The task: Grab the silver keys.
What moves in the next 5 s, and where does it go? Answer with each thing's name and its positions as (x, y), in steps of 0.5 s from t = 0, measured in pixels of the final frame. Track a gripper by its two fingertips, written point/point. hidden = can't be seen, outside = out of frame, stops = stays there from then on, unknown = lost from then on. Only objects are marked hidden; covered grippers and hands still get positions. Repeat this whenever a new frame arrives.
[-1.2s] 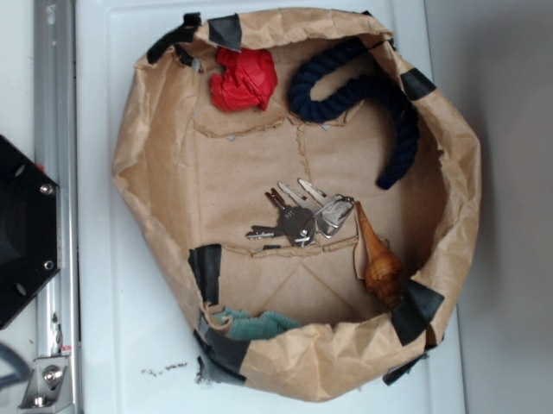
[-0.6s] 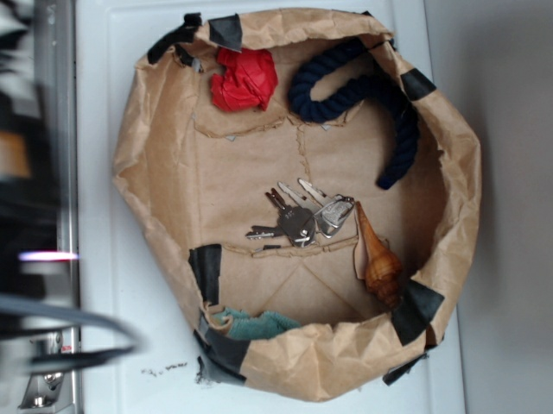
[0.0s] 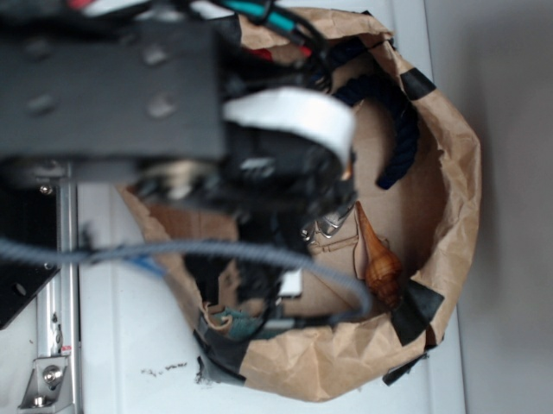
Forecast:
silver keys: (302, 216) (302, 216) (302, 216) (302, 216) (302, 216) (302, 216) (302, 216) (294, 219) (292, 198) (298, 149) (298, 136)
robot's right gripper: (279, 178)/(276, 279) (310, 193)/(316, 276) (304, 183)/(313, 260) (303, 183)/(314, 261) (325, 175)/(341, 247) (322, 176)/(340, 244) (310, 195)/(318, 226) (307, 204)/(311, 223) (299, 196)/(304, 217) (300, 130)/(306, 154) (304, 129)/(311, 153)

